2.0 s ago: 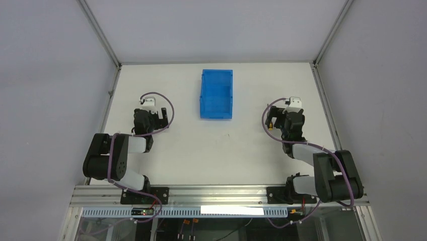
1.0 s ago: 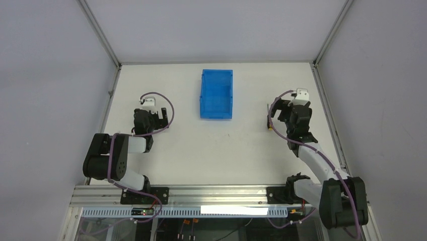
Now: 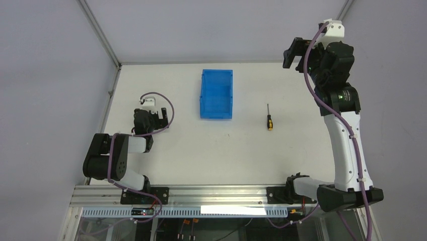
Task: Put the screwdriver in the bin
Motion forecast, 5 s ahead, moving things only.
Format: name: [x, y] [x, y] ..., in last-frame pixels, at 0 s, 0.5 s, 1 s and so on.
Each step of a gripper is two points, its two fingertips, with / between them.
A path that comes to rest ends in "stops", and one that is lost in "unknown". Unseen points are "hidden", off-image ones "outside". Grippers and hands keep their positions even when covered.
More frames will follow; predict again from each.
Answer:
black and yellow screwdriver: [269, 118] [269, 118] [269, 118] [269, 119] [272, 119] [273, 111] [279, 87] [278, 71] [261, 70] [241, 69] [224, 69]
right gripper: [286, 67]/[322, 69] [275, 78]/[308, 80] [266, 98]/[295, 100] [264, 116]/[289, 118] [269, 123]/[275, 123] [271, 115]/[277, 115] [277, 93]/[283, 93] [275, 79]/[282, 79] [258, 77]/[266, 77] [238, 76]/[245, 76] [222, 77]/[228, 77]

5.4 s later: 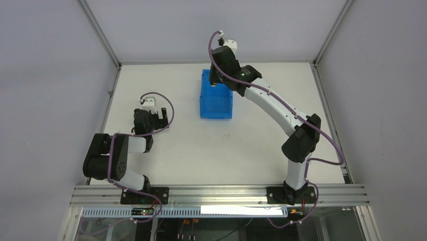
black and yellow screwdriver: [212, 70] [213, 86] [213, 98] hidden [216, 103] stops
right gripper: [210, 78]/[217, 78] [210, 93]/[216, 93] [211, 103]/[217, 103] [210, 107]/[220, 107] [208, 106]/[223, 106] [206, 91]/[229, 91] [207, 77]/[238, 77] [231, 77]/[264, 77] [261, 80]/[293, 82] [274, 94]/[304, 96] [276, 92]/[307, 94]

